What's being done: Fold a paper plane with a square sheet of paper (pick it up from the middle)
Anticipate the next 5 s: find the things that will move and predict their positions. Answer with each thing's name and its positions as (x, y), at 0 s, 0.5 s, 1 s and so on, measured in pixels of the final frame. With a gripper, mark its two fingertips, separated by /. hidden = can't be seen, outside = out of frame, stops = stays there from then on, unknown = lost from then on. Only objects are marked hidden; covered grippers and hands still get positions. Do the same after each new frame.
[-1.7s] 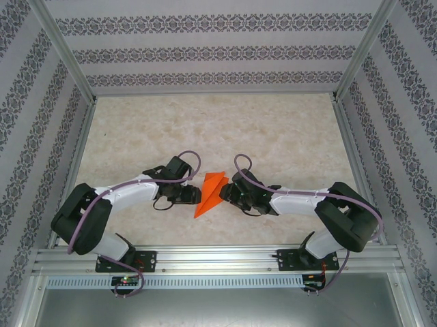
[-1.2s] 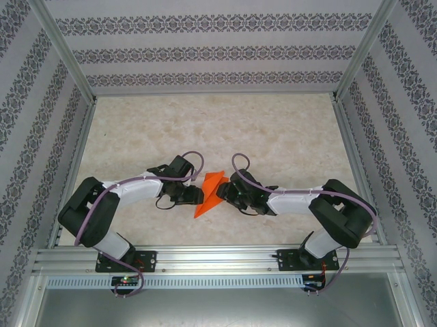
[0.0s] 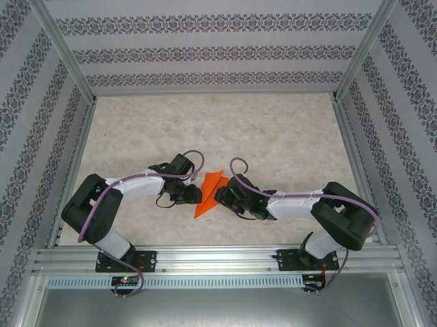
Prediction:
orange folded paper: (211, 191) (211, 191) (211, 191) (214, 193) (216, 193) (216, 193) (215, 193) (213, 192) (212, 191) (216, 187) (241, 177)
robot's left gripper: (192, 203)/(200, 202) (193, 203)/(201, 202) (193, 203)/(200, 202) (205, 206)/(211, 206) (205, 206)/(211, 205) (204, 206)/(210, 206) (204, 206)/(210, 206) (204, 206)/(209, 206) (204, 206)/(209, 206) (197, 202)/(204, 201) (167, 188)/(178, 185)
robot's right gripper: (216, 197)/(224, 201) (217, 196)/(223, 200) (212, 192)/(218, 197) (218, 189)/(226, 194) (221, 194)/(230, 199) (223, 192)/(231, 196) (220, 191)/(226, 195) (213, 189)/(220, 194) (208, 188)/(211, 190) (215, 187)/(216, 187) (241, 171)/(243, 171)

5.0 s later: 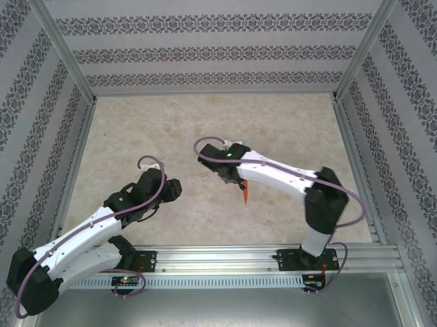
orange folded paper: (241, 177) (226, 189) (212, 199) (205, 200) (204, 200) (206, 200) (208, 201) (209, 200) stops
robot's left gripper: (166, 188)/(178, 185) (153, 190)/(165, 186) (152, 191)/(164, 187) (154, 193)/(166, 188) (167, 201)/(179, 198) (176, 205)/(188, 203) (188, 207)/(199, 203) (194, 207)/(204, 202) (196, 206)/(203, 203) (201, 201)/(207, 197) (199, 204)/(205, 200)
robot's right gripper: (242, 171)/(243, 171) (224, 188)/(226, 187) (202, 200)/(213, 196) (191, 198)/(208, 195) (206, 200)/(208, 200) (211, 204)/(214, 204) stops

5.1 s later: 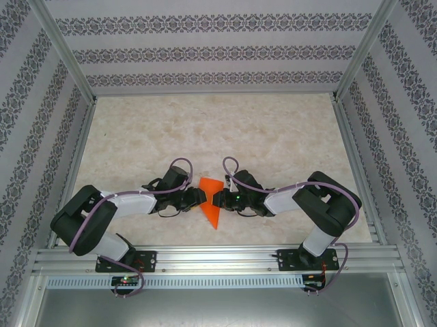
orange folded paper: (211, 198) (211, 198) (211, 198) (210, 197) (208, 195) (207, 193) (205, 192) (203, 193) (208, 189) stops
robot's left gripper: (200, 204)/(206, 201) (203, 202)/(208, 198) (207, 194)/(209, 193) (202, 192)/(203, 192) (198, 190)/(198, 189) (198, 190)/(198, 190) (198, 190)/(198, 189) (195, 191)/(198, 190) (182, 186)/(194, 179) (178, 185)/(191, 178) (191, 188)/(202, 182)
robot's right gripper: (212, 202)/(214, 203) (212, 202)/(215, 203) (212, 202)/(215, 203) (222, 192)/(230, 193) (202, 212)/(211, 205) (200, 213)/(207, 205) (203, 209)/(206, 205) (205, 206)/(205, 206) (211, 205)/(211, 205) (209, 202)/(209, 202) (209, 199)/(209, 199)

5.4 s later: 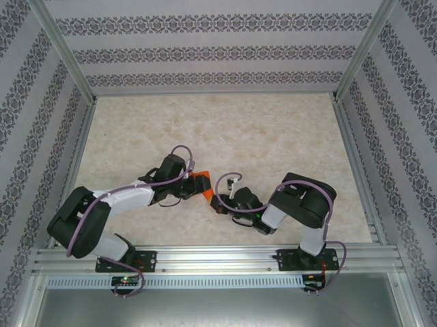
robot's left gripper: (200, 192)/(211, 187) (207, 187)/(217, 183) (208, 186)/(218, 182) (208, 185)/(218, 180) (209, 183)/(219, 178) (210, 185)/(220, 181) (210, 187)/(220, 182) (211, 186)/(221, 181) (210, 186)/(220, 182) (210, 186)/(220, 182) (208, 180)/(219, 176)

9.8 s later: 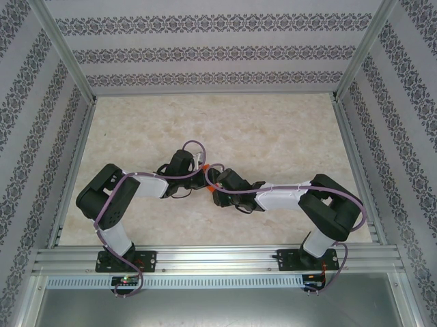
robot's right gripper: (215, 197)/(221, 196) (218, 197)/(221, 196) (218, 196)/(221, 196) (218, 196)/(221, 196) (215, 196)/(220, 197) (217, 195)/(220, 196) (217, 194)/(222, 197) (216, 188)/(216, 188) (216, 191)/(216, 191) (217, 193)/(217, 193) (217, 195)/(218, 195)

